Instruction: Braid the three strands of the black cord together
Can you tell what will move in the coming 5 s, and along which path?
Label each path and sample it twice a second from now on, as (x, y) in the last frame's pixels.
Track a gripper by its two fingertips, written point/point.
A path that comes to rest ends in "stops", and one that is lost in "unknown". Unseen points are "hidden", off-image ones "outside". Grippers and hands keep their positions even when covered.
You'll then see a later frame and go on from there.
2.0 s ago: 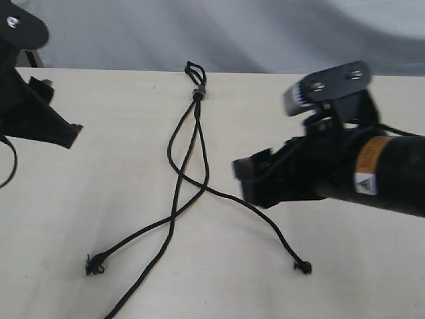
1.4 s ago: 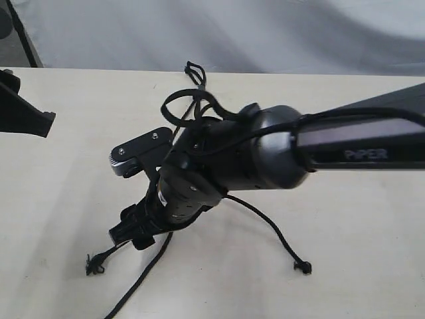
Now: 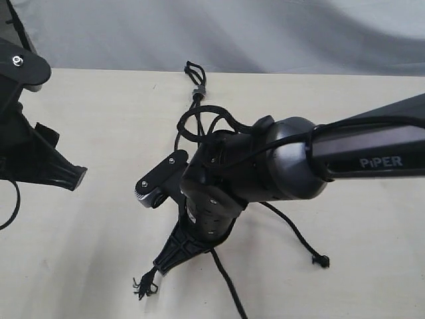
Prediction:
black three-strand cord: (203, 191) (203, 191) (202, 190) (202, 188) (201, 187) (199, 187) (192, 191) (185, 191) (180, 189) (178, 187) (182, 186)
robot's left gripper: (21, 123)/(59, 141) (41, 140)/(76, 160) (153, 222)/(175, 247) (174, 244)/(190, 266) (177, 235)/(178, 237) (169, 221)/(170, 223) (170, 245)/(171, 247) (150, 240)/(151, 242) (146, 214)/(147, 217) (119, 224)/(121, 226) (168, 223)/(169, 224)
robot's right gripper: (198, 244)/(200, 242) (202, 209)/(240, 176) (265, 187)/(307, 171) (262, 194)/(302, 181) (257, 194)/(296, 181) (230, 204)/(266, 187) (262, 219)/(264, 218) (261, 230)/(263, 229) (260, 230)/(262, 229) (257, 241)/(279, 224) (288, 175)/(324, 156)

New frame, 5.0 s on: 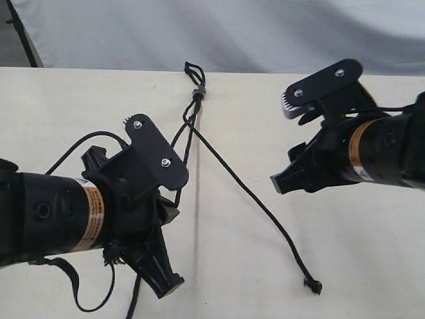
black three-strand cord: (183, 186) (183, 187) (185, 188) (185, 189) (185, 191) (186, 192) (197, 191) (199, 186) (198, 186) (196, 187) (195, 187)
robot's left gripper: (172, 222)/(174, 224) (144, 208)/(145, 210) (107, 229)/(115, 242) (87, 219)/(115, 246) (22, 179)/(64, 194) (6, 186)/(50, 197) (11, 187)/(55, 197) (27, 192)/(68, 202) (31, 191)/(72, 201) (87, 216)/(122, 238) (96, 234)/(124, 251)
robot's right gripper: (291, 170)/(329, 151) (290, 164)/(328, 146) (290, 163)/(328, 146) (235, 210)/(271, 193) (155, 251)/(192, 230) (126, 275)/(160, 250) (189, 240)/(190, 238) (234, 176)/(235, 175) (248, 193)/(249, 191) (232, 207)/(233, 206) (232, 208)/(233, 207)

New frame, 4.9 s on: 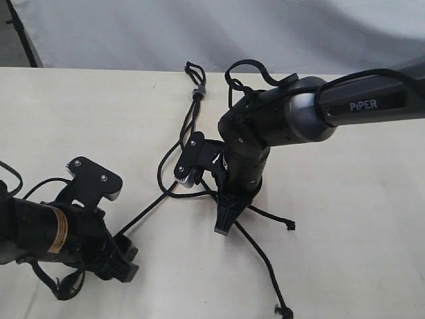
black three-strand cord: (196, 187) (191, 187) (190, 190) (192, 185) (183, 188) (171, 193) (195, 179) (195, 181) (196, 181) (197, 181) (188, 196)
robot's left gripper: (105, 235)/(135, 257) (97, 244)/(99, 245) (113, 269)/(115, 270) (113, 269)/(115, 270) (113, 269)/(115, 270) (114, 269)/(115, 270) (114, 269)/(115, 270) (113, 270)/(115, 271) (81, 252)/(113, 278) (95, 218)/(130, 244) (94, 218)/(128, 245)
robot's right gripper: (232, 208)/(233, 207) (232, 209)/(233, 207) (232, 209)/(233, 207) (247, 182)/(247, 181) (247, 213)/(248, 211) (203, 202)/(203, 201) (266, 184)/(267, 183) (256, 188)/(269, 177) (241, 196)/(271, 182) (250, 241)/(265, 227) (187, 282)/(188, 280)

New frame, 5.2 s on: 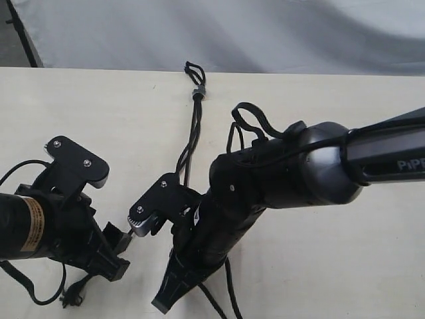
robot's left gripper: (94, 218)/(128, 245) (83, 221)/(117, 247) (66, 214)/(103, 236) (67, 214)/(103, 236) (69, 213)/(105, 235) (70, 212)/(106, 234) (70, 212)/(106, 234) (86, 209)/(124, 224) (156, 230)/(192, 255) (176, 256)/(202, 276) (172, 249)/(174, 251)
robot's right gripper: (178, 278)/(179, 276) (167, 281)/(196, 242) (201, 245)/(228, 210) (201, 250)/(227, 216) (210, 254)/(230, 222) (226, 206)/(226, 204) (218, 219)/(235, 189) (218, 164)/(265, 116) (257, 214)/(312, 164) (272, 223)/(330, 170) (272, 223)/(330, 170)

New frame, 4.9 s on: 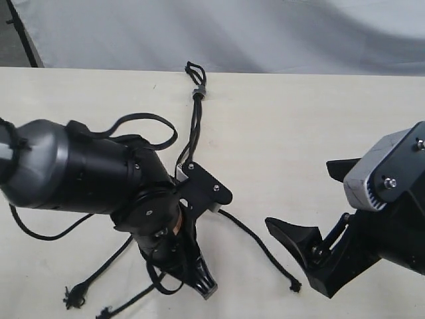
robot's left gripper: (181, 263)/(182, 265) (139, 209)/(140, 212) (123, 238)/(124, 240) (159, 263)/(161, 265) (143, 233)/(144, 235) (136, 242)/(137, 244) (116, 194)/(145, 226) (18, 142)/(62, 152) (21, 156)/(63, 163) stops
robot's right gripper: (272, 223)/(330, 170) (272, 223)/(330, 170) (272, 222)/(330, 169) (270, 217)/(328, 164) (269, 217)/(328, 163) (269, 216)/(328, 163) (275, 214)/(336, 167) (213, 227)/(271, 182) (143, 280)/(191, 230) (165, 269)/(178, 254) (195, 205)/(195, 203)

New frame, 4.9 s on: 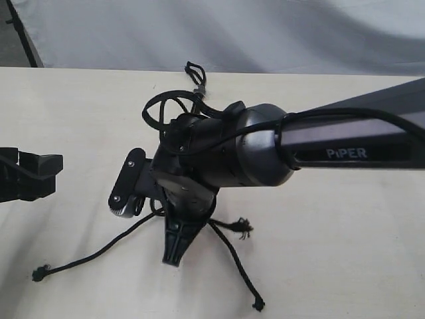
black three-strand cord: (182, 197) (186, 193) (174, 198) (164, 203) (163, 202) (160, 200) (158, 196) stops
robot's right gripper: (186, 224)/(186, 223) (215, 193)/(215, 191) (183, 235)/(183, 233) (174, 241)/(174, 240) (173, 241)/(173, 240) (164, 234)/(164, 232) (156, 212)/(157, 211) (183, 208)/(183, 206) (164, 196)/(182, 154) (188, 155)/(224, 107) (231, 200)/(271, 152)

